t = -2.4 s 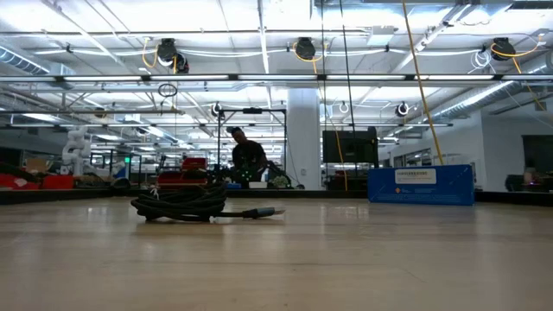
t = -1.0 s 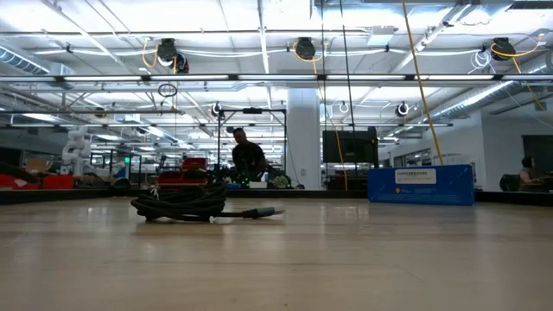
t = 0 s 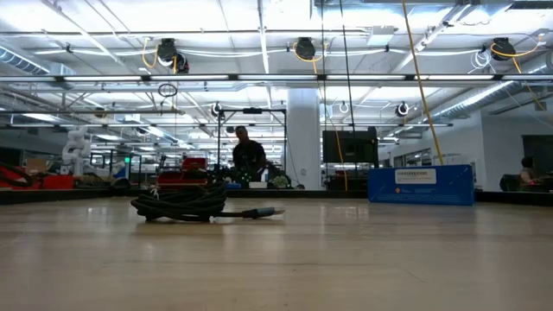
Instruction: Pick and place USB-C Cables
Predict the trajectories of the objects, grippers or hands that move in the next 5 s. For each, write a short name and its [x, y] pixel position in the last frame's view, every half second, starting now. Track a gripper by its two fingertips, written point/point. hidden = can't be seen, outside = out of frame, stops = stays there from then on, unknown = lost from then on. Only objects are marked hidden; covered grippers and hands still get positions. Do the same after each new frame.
robot's left gripper: outside outside outside outside outside outside [197, 1]/[196, 0] [179, 46]/[178, 46] [178, 95]/[165, 88] [180, 139]/[155, 133] [177, 185]/[142, 185]

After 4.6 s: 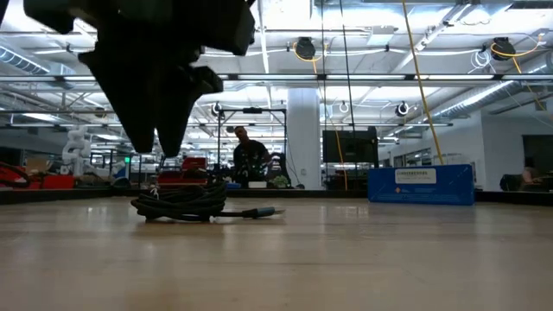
coiled black cable with grey plug: [186, 205] [186, 205] [186, 205] [186, 205] [188, 205] [194, 179] [190, 76] [154, 36] [152, 14] [151, 0] hidden
robot's left gripper: [174, 152]/[147, 148] [172, 191]/[133, 194] [171, 219]/[133, 226] [163, 221]/[137, 226] [165, 222]/[156, 224] [180, 195]/[173, 195] [173, 74]/[167, 69] [127, 33]/[120, 27] outside outside outside

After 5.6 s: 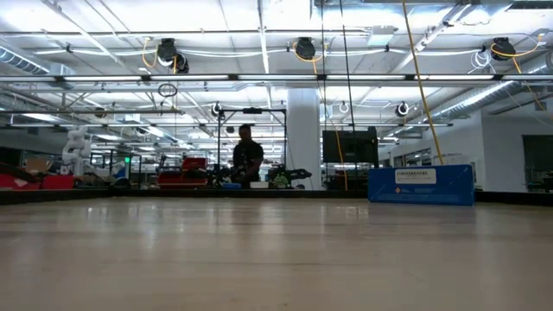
robot's left gripper: outside outside outside outside outside outside outside outside outside [215, 15]/[215, 15] [224, 71]/[224, 71]
robot's right gripper: outside outside outside outside outside outside outside outside outside outside [367, 34]/[367, 34]

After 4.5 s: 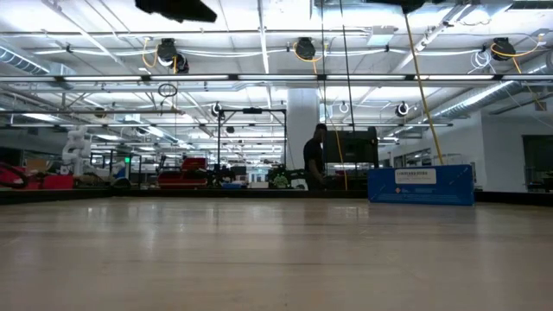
robot's left gripper: [215, 15]/[215, 15] [224, 71]/[224, 71] [215, 77]/[215, 77] [190, 65]/[190, 65] [186, 83]/[186, 83] [181, 95]/[181, 95] [177, 109]/[177, 109] [170, 89]/[170, 89] [164, 86]/[164, 86] [155, 85]/[155, 85] [153, 77]/[153, 77]
robot's right gripper: outside [367, 34]/[367, 34] [385, 52]/[385, 52] [391, 63]/[391, 63] [390, 83]/[390, 83] [394, 90]/[394, 90] [397, 94]/[397, 94] [401, 89]/[401, 89] [402, 88]/[402, 88] [405, 85]/[405, 85] [418, 73]/[418, 73]

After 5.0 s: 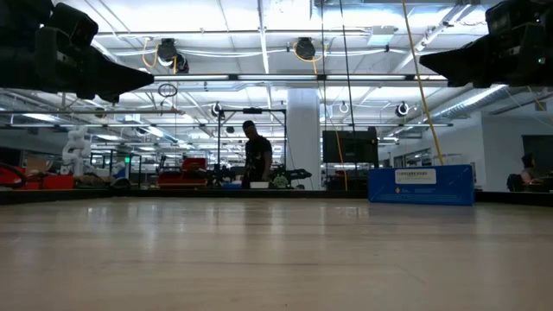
robot's left gripper: [153, 77]/[153, 77] [153, 75]/[153, 75] [139, 48]/[139, 48] [126, 38]/[126, 38] [125, 55]/[125, 55] [127, 70]/[125, 69] stops
robot's right gripper: [418, 73]/[418, 73] [420, 82]/[420, 82] [419, 93]/[419, 93] stops

